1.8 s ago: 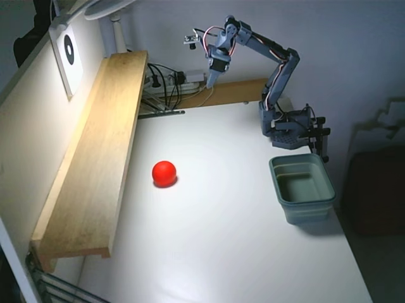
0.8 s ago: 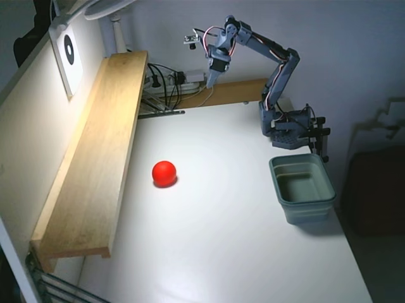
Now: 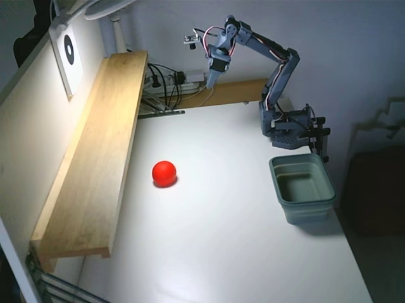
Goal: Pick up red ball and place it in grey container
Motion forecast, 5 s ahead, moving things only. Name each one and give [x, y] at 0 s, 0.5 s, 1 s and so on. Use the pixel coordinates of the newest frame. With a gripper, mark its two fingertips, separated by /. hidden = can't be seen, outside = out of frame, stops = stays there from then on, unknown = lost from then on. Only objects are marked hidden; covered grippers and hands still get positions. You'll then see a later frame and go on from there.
gripper: [207, 88]/[207, 89] [207, 88]/[206, 100] [211, 99]/[221, 111] [206, 106]/[216, 118] [186, 117]/[195, 130] [185, 117]/[193, 130] [187, 129]/[196, 142] [190, 143]/[199, 157] [187, 151]/[195, 165] [172, 159]/[180, 173] [161, 165]/[169, 180]

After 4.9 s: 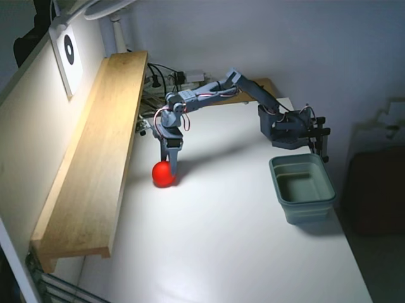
red ball: [164, 173] [163, 173] [163, 172] [164, 171] [165, 170] [180, 165] [189, 159] [189, 150] [185, 137] [189, 133] [211, 142]
gripper: [163, 164]/[170, 179] [160, 164]/[167, 179] [160, 166]/[165, 175] [160, 166]/[165, 175] [162, 164]/[167, 174] [176, 159]/[181, 169] [186, 152]/[192, 162] [186, 146]/[192, 155] [182, 130]/[187, 139] [181, 124]/[187, 132] [205, 142]/[219, 149]

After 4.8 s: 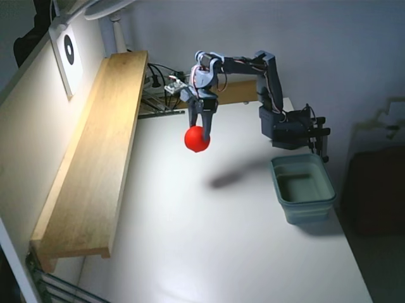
red ball: [197, 139] [233, 146] [270, 153] [294, 191] [299, 177] [304, 181] stops
gripper: [192, 134]/[202, 142] [230, 151]/[250, 155] [278, 157]/[301, 157] [278, 155]/[312, 155] [278, 155]/[313, 155] [267, 154]/[299, 156] [236, 142]/[259, 146] [210, 122]/[220, 127] [201, 104]/[204, 107] [204, 91]/[204, 92] [205, 86]/[205, 86]

